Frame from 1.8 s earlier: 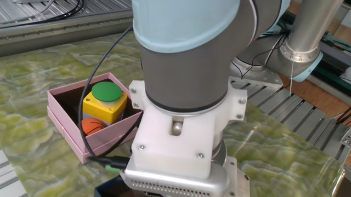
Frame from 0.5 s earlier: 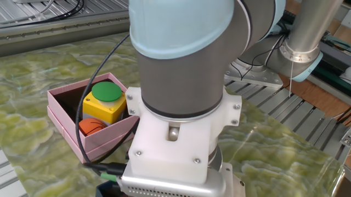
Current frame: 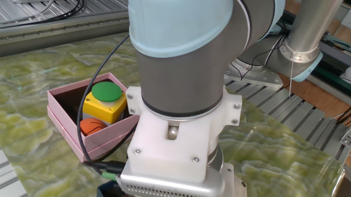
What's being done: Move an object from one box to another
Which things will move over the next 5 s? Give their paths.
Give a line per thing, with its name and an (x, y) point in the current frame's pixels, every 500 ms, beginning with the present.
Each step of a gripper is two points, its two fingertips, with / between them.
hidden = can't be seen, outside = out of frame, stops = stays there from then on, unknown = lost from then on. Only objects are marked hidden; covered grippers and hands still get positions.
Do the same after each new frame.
small black and white soccer ball: hidden hidden hidden hidden hidden (158, 185) (138, 162) (130, 147) (127, 145) (113, 131) (95, 109)
robot gripper: outside outside outside outside outside outside (126, 158)/(153, 168) (118, 141)/(144, 153) (117, 137)/(141, 152) (105, 123)/(127, 137) (87, 103)/(108, 114)

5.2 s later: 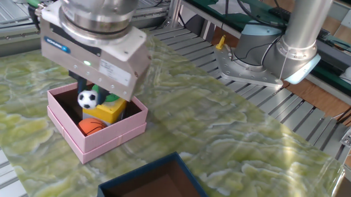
small black and white soccer ball: (88, 99) (86, 103) (89, 110) (83, 102) (75, 93) (70, 87) (72, 90) (71, 98) (69, 106) (67, 113) (67, 113)
robot gripper: (80, 94)/(100, 104) (78, 98)/(98, 108) (82, 105)/(100, 115) (75, 97)/(93, 108) (67, 88)/(86, 98) (61, 82)/(81, 91) (64, 86)/(83, 95) (64, 85)/(86, 95) (65, 84)/(89, 93) (65, 83)/(91, 92) (58, 108)/(74, 116)

